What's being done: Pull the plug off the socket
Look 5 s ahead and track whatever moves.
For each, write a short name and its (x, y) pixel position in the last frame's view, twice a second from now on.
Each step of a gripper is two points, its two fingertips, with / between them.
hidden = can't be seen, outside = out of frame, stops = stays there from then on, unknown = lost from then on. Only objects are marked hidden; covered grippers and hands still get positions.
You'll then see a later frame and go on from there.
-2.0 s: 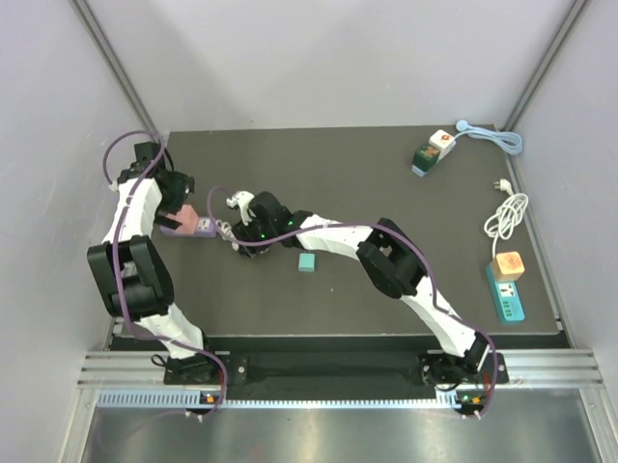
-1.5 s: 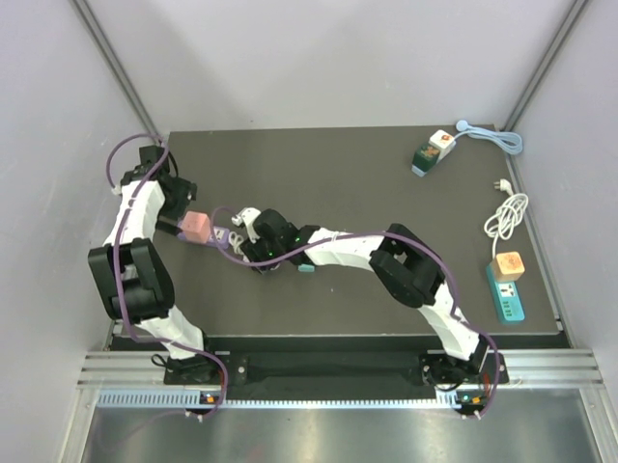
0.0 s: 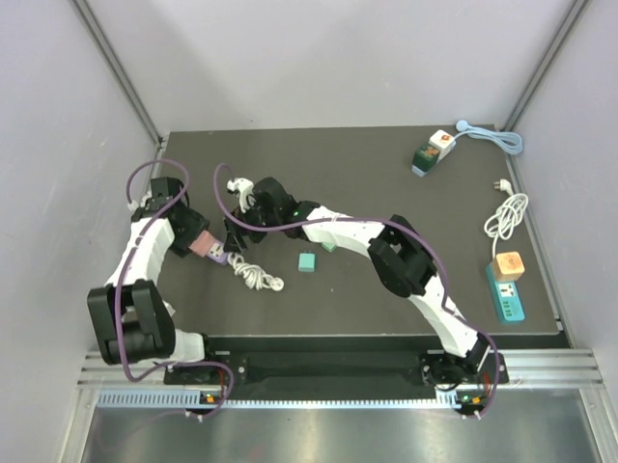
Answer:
pink cube plug: (201, 242) (208, 243) (207, 244) (208, 245) (209, 246) (209, 246) (209, 243) (209, 236) (216, 246) (218, 243) (217, 221)
purple power strip: (208, 246) (214, 246) (215, 243) (216, 245) (216, 247) (216, 249) (215, 246) (215, 239) (221, 248) (221, 254) (215, 249)
robot's left gripper: (191, 250)/(205, 231) (198, 247)/(214, 230) (198, 248)/(214, 233) (199, 251)/(214, 235) (201, 249)/(217, 233) (201, 249)/(216, 233) (202, 250)/(215, 232) (204, 239)/(218, 222) (205, 244)/(220, 228) (210, 244)/(225, 226) (234, 218)/(247, 205)
robot's right gripper: (223, 251)/(239, 235) (219, 255)/(226, 250) (220, 254)/(225, 253) (221, 256)/(227, 257) (224, 254)/(229, 255) (223, 255)/(228, 256) (225, 253)/(230, 254) (225, 245)/(231, 245) (227, 248)/(232, 249) (232, 250)/(239, 250) (249, 246)/(254, 248)

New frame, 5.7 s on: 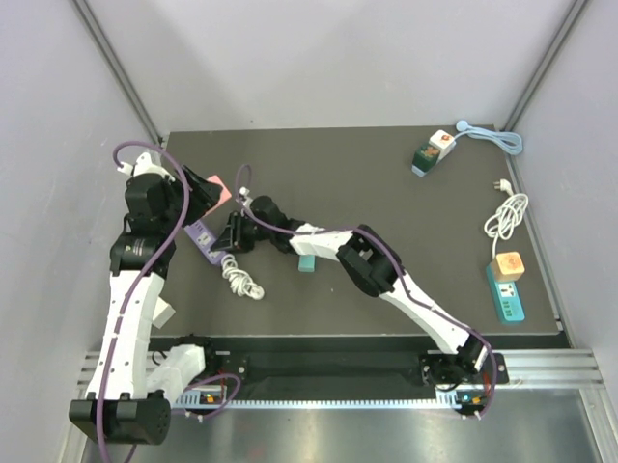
pink cube plug: (214, 192) (229, 199) (260, 215) (284, 227) (295, 233) (299, 239) stops
robot's left gripper: (201, 201)/(219, 187) (206, 205)/(224, 193) (255, 221)/(274, 212) (284, 230)/(302, 224) (284, 235)/(310, 226) (289, 207)/(317, 200) (385, 232)/(404, 234) (439, 255)/(448, 255) (447, 247)/(453, 247) (454, 241)/(454, 241) (465, 256)/(465, 256)
robot's right gripper: (212, 251)/(217, 253) (229, 232)/(245, 235) (288, 187)/(312, 190) (400, 227)/(432, 234) (475, 230)/(507, 250) (488, 234)/(519, 257) (504, 248)/(530, 276) (498, 247)/(518, 278) (499, 251)/(513, 279) (504, 258)/(515, 277) (497, 256)/(508, 275)

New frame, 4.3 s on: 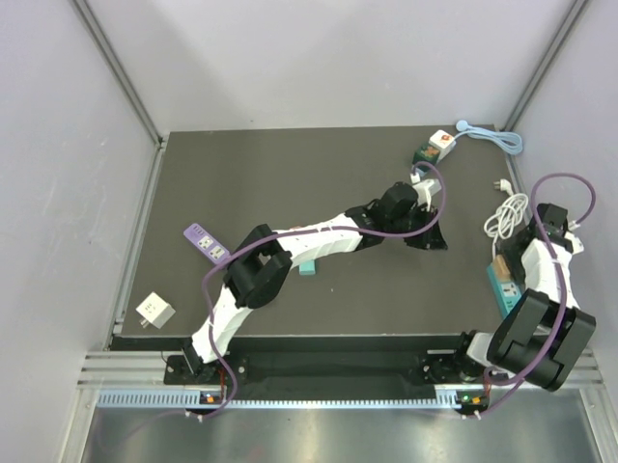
orange cube plug: (506, 266) (504, 266) (495, 260) (485, 253) (476, 246) (468, 242) (465, 240) (465, 239) (465, 239) (468, 239) (471, 238)
teal power strip: (507, 292) (507, 291) (497, 285) (485, 278) (475, 272) (468, 268) stops
robot's left gripper: (443, 246)/(447, 247) (468, 247)/(468, 247) (460, 263)/(460, 263) (446, 267)/(446, 267) (429, 244)/(429, 244) (422, 239)/(432, 241) (456, 223)/(474, 227) (446, 236)/(468, 245) (443, 251)/(452, 267) (456, 233)/(466, 254) (460, 229)/(470, 253)
robot's right gripper: (504, 258)/(514, 277) (503, 258)/(514, 277) (493, 252)/(502, 272) (492, 249)/(498, 270) (469, 229)/(476, 248) (470, 223)/(491, 247) (479, 258)/(479, 258) (473, 269)/(473, 269) stops

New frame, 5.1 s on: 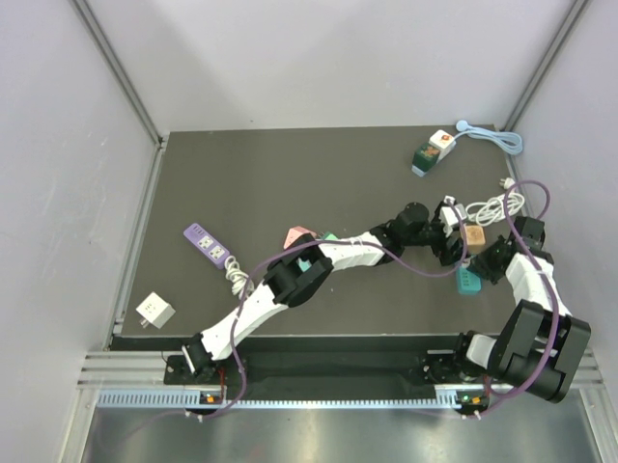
orange cube plug: (471, 238) (472, 238) (472, 238) (472, 238) (471, 237) (468, 237) (471, 241) (403, 196) (359, 216) (350, 233) (350, 237)
robot's left gripper: (460, 229)/(470, 255) (472, 223)/(480, 243) (474, 225)/(480, 243) (470, 228)/(477, 249) (470, 228)/(477, 245) (465, 228)/(474, 246) (467, 231)/(477, 250) (397, 182)/(412, 189) (346, 210)/(365, 215) (341, 230)/(359, 235) (336, 226)/(364, 233)
robot's right gripper: (470, 269)/(470, 269) (470, 269)/(470, 269) (471, 269)/(471, 269) (471, 268)/(471, 268) (473, 267)/(473, 267) (474, 267)/(474, 267) (473, 266)/(473, 266) (475, 266)/(475, 266) (482, 269)/(482, 269) (469, 255)/(469, 255) (458, 252)/(459, 252)

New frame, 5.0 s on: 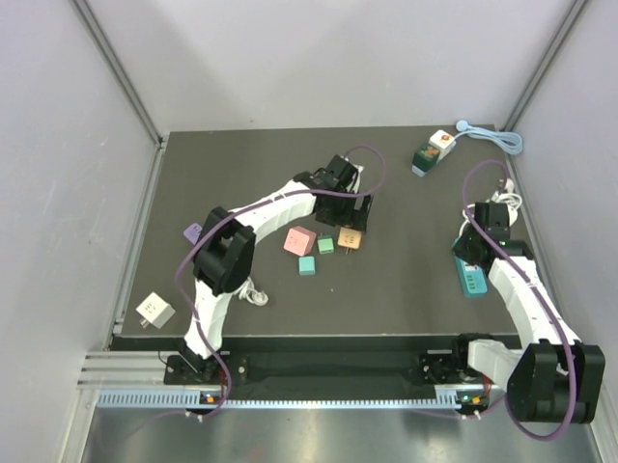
dark green cube plug: (426, 156) (426, 156) (426, 156) (426, 156) (426, 156) (426, 157) (427, 162) (420, 182) (415, 194) (409, 200) (408, 202)
white cube plug with picture: (441, 143) (441, 143) (441, 143) (441, 143) (441, 143) (442, 143) (443, 148) (436, 169) (430, 180) (426, 188) (425, 190)
light blue power strip: (432, 158) (432, 158) (432, 158) (432, 158) (432, 158) (432, 159) (432, 164) (425, 184) (420, 195) (417, 201) (416, 203)
robot's left gripper: (336, 225)/(364, 232) (343, 204)/(366, 211) (375, 183)/(389, 189) (401, 172)/(418, 183) (397, 183)/(412, 193) (398, 185)/(412, 194) (397, 186)/(413, 196) (404, 188)/(425, 203) (394, 194)/(414, 215) (400, 195)/(415, 213) (402, 198)/(415, 213)
robot's right gripper: (458, 251)/(459, 252) (452, 233)/(474, 245) (444, 174)/(473, 190) (442, 144)/(465, 160) (429, 140)/(448, 157) (432, 139)/(442, 153) (432, 143)/(442, 158) (420, 171)/(432, 187) (416, 175)/(427, 192) (412, 184)/(423, 201) (411, 185)/(426, 202)

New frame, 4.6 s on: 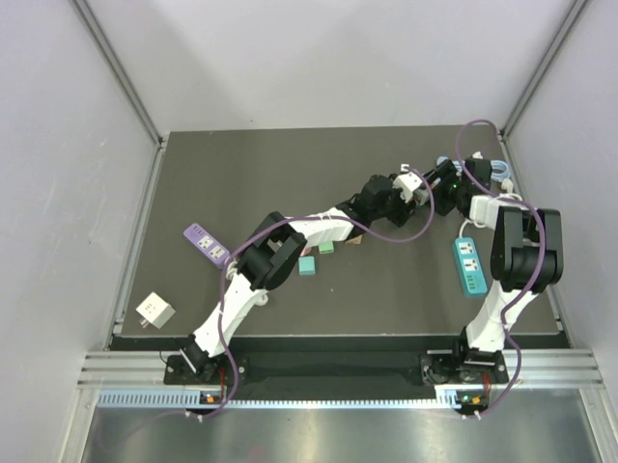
dark green cube plug: (408, 202) (408, 202) (408, 202) (408, 202) (409, 204) (411, 207) (412, 209) (412, 208) (411, 206) (400, 195) (385, 187)
robot's left gripper: (402, 197)/(414, 211) (403, 199)/(416, 214) (402, 199)/(416, 213) (403, 199)/(416, 213) (403, 199)/(417, 213) (401, 199)/(416, 210) (406, 205)/(420, 219) (400, 203)/(415, 213) (405, 205)/(420, 217) (404, 200)/(420, 210) (376, 182)/(393, 188)
robot's right gripper: (411, 185)/(423, 201) (413, 187)/(431, 203) (424, 188)/(426, 189) (421, 186)/(421, 186) (423, 184)/(423, 184) (423, 184)/(423, 184) (422, 186)/(422, 186) stops

